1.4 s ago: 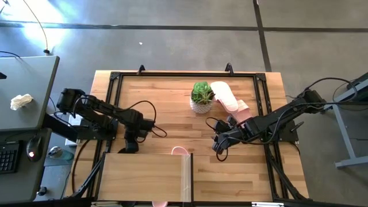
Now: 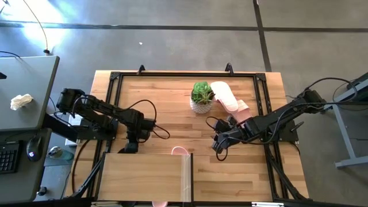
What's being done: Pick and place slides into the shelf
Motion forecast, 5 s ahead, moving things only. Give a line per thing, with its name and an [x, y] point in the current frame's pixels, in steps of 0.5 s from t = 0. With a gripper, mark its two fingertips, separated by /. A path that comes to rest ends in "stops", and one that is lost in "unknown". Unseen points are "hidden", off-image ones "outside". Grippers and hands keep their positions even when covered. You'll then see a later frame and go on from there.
robot's left gripper: [133, 148]/[133, 148] [130, 148]/[130, 148] [134, 145]/[134, 145] [142, 151]/[142, 151] [148, 148]/[146, 152] [147, 153]/[145, 157] [146, 151]/[144, 155] [144, 153]/[142, 157] [145, 154]/[142, 158] stops

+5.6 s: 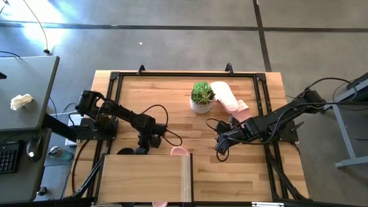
wooden shelf: [145, 179] [146, 179] [146, 179] [148, 179] [152, 177] [152, 177] [152, 177] [155, 174] stops
black slide sandal: [135, 178] [135, 178] [136, 178] [139, 177] [143, 173] [143, 173] [143, 173] [145, 167] stops
black slide sandal: [122, 172] [123, 172] [123, 173] [125, 173] [128, 171] [128, 171] [128, 171] [130, 165] stops
pink slide sandal: [179, 171] [179, 171] [180, 171] [181, 171] [185, 169] [185, 169] [185, 169] [188, 164] stops
pink slide sandal: [162, 182] [162, 182] [162, 182] [163, 180] [166, 175] [166, 175] [166, 175] [168, 167] stops
robot's left gripper: [145, 156]/[144, 157] [146, 155]/[146, 155] [146, 154]/[146, 154] [147, 153]/[147, 153] [149, 148]/[149, 148] [149, 148]/[149, 148] [149, 147]/[150, 147] [151, 141]/[151, 141] [149, 138]/[151, 143] [148, 134]/[151, 141] [148, 131]/[151, 138]

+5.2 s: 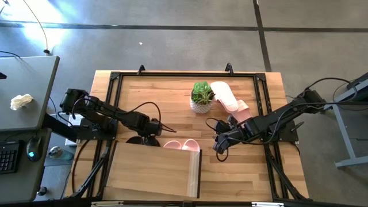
robot's left gripper: [149, 131]/[151, 138] [151, 131]/[152, 139] [152, 131]/[154, 139] [150, 127]/[153, 135] [153, 126]/[156, 133] [153, 125]/[156, 132] [153, 125]/[157, 131] stops
robot's right gripper: [213, 137]/[215, 132] [212, 138]/[215, 132] [212, 139]/[215, 133] [214, 143]/[217, 138] [207, 138]/[208, 135] [202, 144]/[202, 144] [199, 146]/[199, 146] [198, 146]/[198, 146] [196, 145]/[196, 145] [201, 145]/[201, 145] [200, 147]/[200, 147]

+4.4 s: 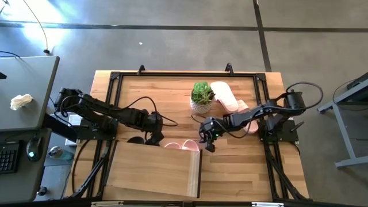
robot's left gripper: [155, 125]/[159, 131] [155, 125]/[159, 131] [155, 125]/[159, 131] [155, 125]/[160, 131] [156, 125]/[161, 131] [157, 124]/[161, 131] [157, 121]/[162, 128] [167, 113]/[171, 120] [172, 115]/[174, 121] [173, 128]/[171, 132] [174, 131]/[170, 135]
robot's right gripper: [199, 143]/[199, 143] [200, 146]/[200, 146] [198, 148]/[198, 148] [197, 146]/[197, 146] [195, 145]/[195, 145] [194, 142]/[194, 142] [196, 136]/[196, 136] [204, 124]/[204, 124] [225, 113]/[225, 113] [229, 112]/[229, 111] [227, 114]/[230, 108]

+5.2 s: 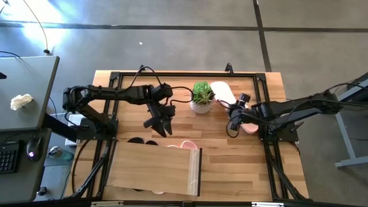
robot's left gripper: [171, 134]/[167, 137] [172, 134]/[168, 137] [172, 133]/[168, 137] [172, 133]/[169, 136] [175, 130]/[172, 134] [179, 128]/[176, 132] [179, 128]/[175, 132] [181, 115]/[180, 120] [180, 106]/[180, 112] stops
robot's right gripper: [227, 112]/[230, 106] [227, 114]/[229, 107] [227, 114]/[229, 108] [230, 106]/[232, 102] [237, 101]/[237, 101] [242, 92]/[242, 92] [235, 103]/[236, 102] [229, 107]/[233, 100] [231, 108]/[235, 102] [228, 106]/[232, 100] [231, 100]/[235, 94]

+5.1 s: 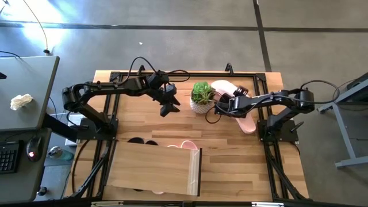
pink slide sandal: [228, 92] [229, 91] [231, 90] [233, 86] [237, 77] [242, 64] [230, 72] [216, 82] [202, 91] stops
robot's left gripper: [180, 105]/[180, 111] [180, 105]/[180, 111] [180, 105]/[180, 111] [180, 105]/[180, 111] [179, 104]/[180, 110] [182, 103]/[182, 109] [187, 73]/[187, 79] [183, 71]/[181, 76] [182, 72]/[181, 77] [182, 76]/[179, 81] [182, 76]/[179, 81]
robot's right gripper: [232, 99]/[236, 93] [238, 94]/[241, 90] [238, 95]/[242, 91] [241, 94]/[242, 93] [250, 86]/[252, 86] [248, 74]/[249, 74] [237, 84]/[238, 83] [216, 98]/[216, 97] [211, 100]/[211, 99] stops

